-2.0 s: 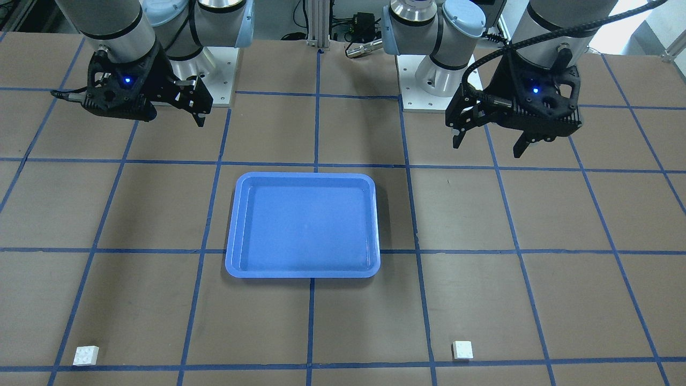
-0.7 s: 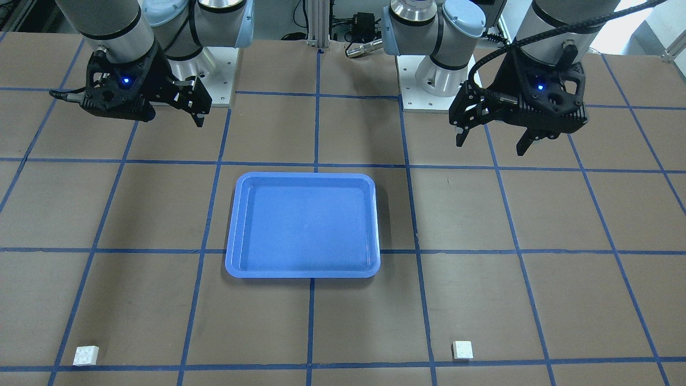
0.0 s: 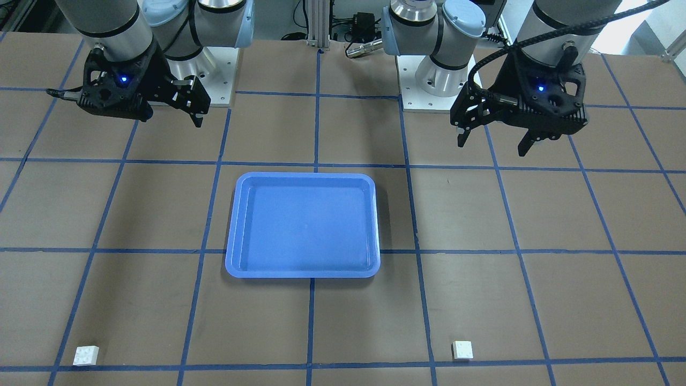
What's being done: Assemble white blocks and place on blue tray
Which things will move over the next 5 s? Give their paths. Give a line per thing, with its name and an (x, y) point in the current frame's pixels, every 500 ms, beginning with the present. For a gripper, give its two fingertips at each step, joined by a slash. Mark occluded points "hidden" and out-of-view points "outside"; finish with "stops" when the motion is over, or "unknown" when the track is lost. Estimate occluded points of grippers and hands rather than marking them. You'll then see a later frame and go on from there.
robot's left gripper: (518, 155)/(462, 146) (543, 175)/(489, 159) (523, 253)/(479, 221) (508, 310)/(480, 266) (498, 344)/(478, 298) (484, 362)/(470, 316) (475, 364)/(465, 319) (472, 367)/(464, 322) (469, 367)/(462, 324) (466, 365)/(460, 328) (465, 363)/(460, 330)
robot's right gripper: (198, 124)/(148, 118) (198, 125)/(149, 119) (198, 126)/(149, 121) (193, 133)/(144, 128) (174, 140)/(124, 141) (134, 154)/(83, 170) (105, 180)/(58, 212) (84, 214)/(44, 254) (69, 244)/(34, 287) (64, 266)/(32, 310) (61, 278)/(30, 324)

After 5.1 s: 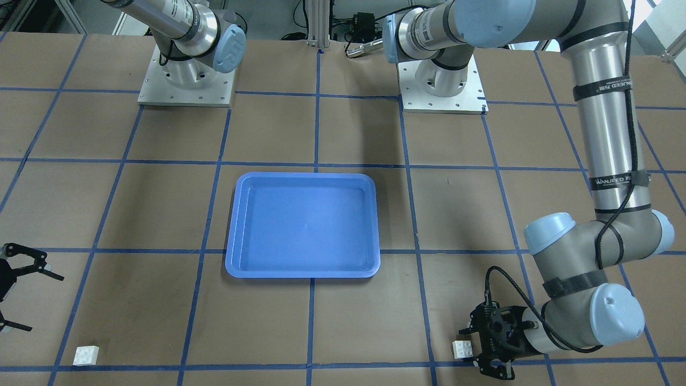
small white block: (462, 350) (462, 343) (461, 336) (435, 297) (397, 243) (376, 227) (353, 220) (329, 213) (323, 213) stops
small white block: (86, 355) (86, 355) (86, 355) (86, 355) (86, 355) (86, 355) (86, 356) (87, 357) (111, 342) (143, 322) (174, 302)
robot's left gripper: (465, 362)/(460, 332) (464, 355)/(461, 338) (459, 339)/(456, 321) (434, 292)/(433, 276) (396, 252)/(397, 236) (358, 233)/(359, 218) (337, 229)/(338, 216) (324, 222)/(326, 209) (322, 216)/(323, 204) (321, 218)/(323, 206) (319, 225)/(321, 212)
robot's right gripper: (61, 280)/(31, 325) (64, 300)/(35, 348) (73, 314)/(47, 362) (78, 325)/(54, 372) (91, 326)/(69, 372) (91, 329)/(71, 372) (90, 335)/(72, 373) (88, 347)/(79, 365) (85, 343)/(76, 361) (114, 324)/(106, 343) (165, 294)/(160, 312)

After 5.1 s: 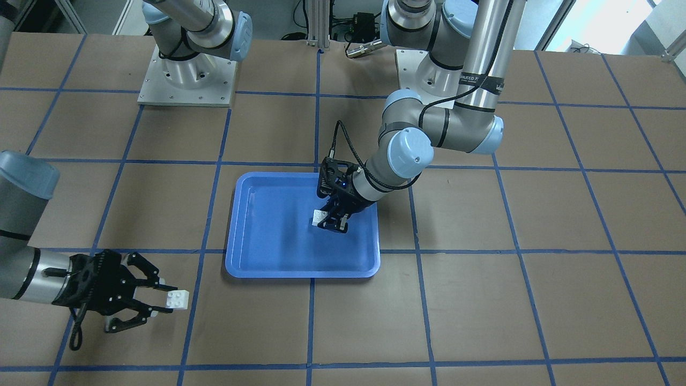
small white block: (178, 299) (209, 274) (240, 248) (266, 227) (281, 216) (288, 214) (296, 211) (298, 211) stops
robot's left gripper: (319, 225)/(320, 213) (316, 226)/(318, 214) (315, 225)/(316, 213) (314, 227)/(317, 208) (317, 233)/(320, 200) (327, 236)/(329, 209) (328, 227)/(328, 222) stops
robot's right gripper: (172, 291)/(167, 309) (218, 256)/(215, 272) (250, 231)/(247, 246) (267, 217)/(264, 231) (280, 206)/(277, 219) (289, 202)/(286, 215) (296, 202)/(293, 215) (295, 203)/(292, 216) (296, 204)/(294, 217) stops

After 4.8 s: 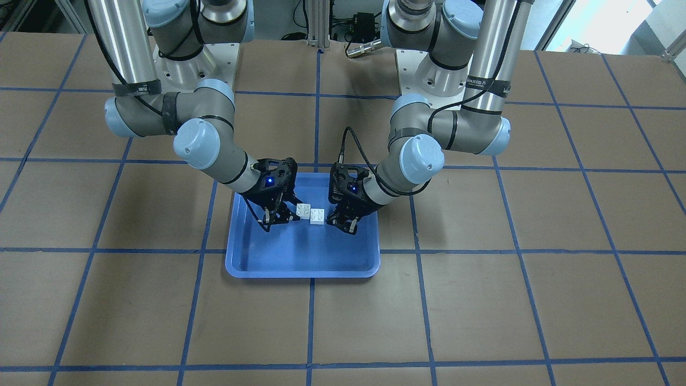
robot's left gripper: (327, 223)/(327, 219) (327, 223)/(327, 219) (327, 225)/(327, 217) (327, 227)/(327, 216) (324, 225)/(325, 216) (322, 223)/(323, 216) (322, 224)/(323, 216) (325, 224)/(325, 215) (331, 220)/(329, 196) (360, 184)/(349, 143) (422, 158)/(394, 118)
robot's right gripper: (299, 205)/(297, 218) (299, 210)/(296, 223) (299, 204)/(293, 228) (299, 200)/(290, 228) (298, 194)/(284, 224) (293, 187)/(270, 217) (286, 184)/(255, 213) (270, 175)/(228, 192) (229, 151)/(181, 155) (203, 116)/(154, 114) (190, 103)/(141, 96)

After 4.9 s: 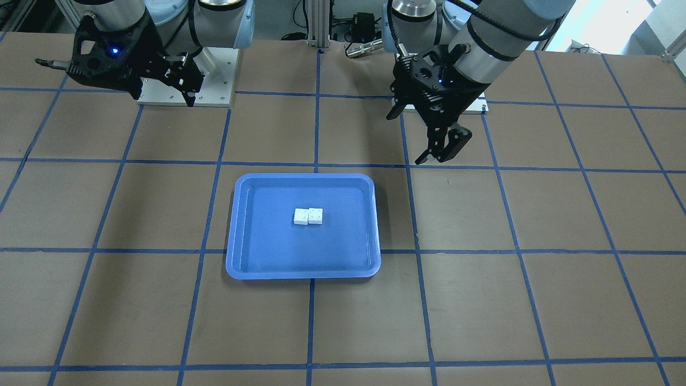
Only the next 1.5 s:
robot's left gripper: (413, 163)/(388, 121) (460, 130)/(420, 99) (486, 117)/(436, 104) (490, 123)/(439, 113)

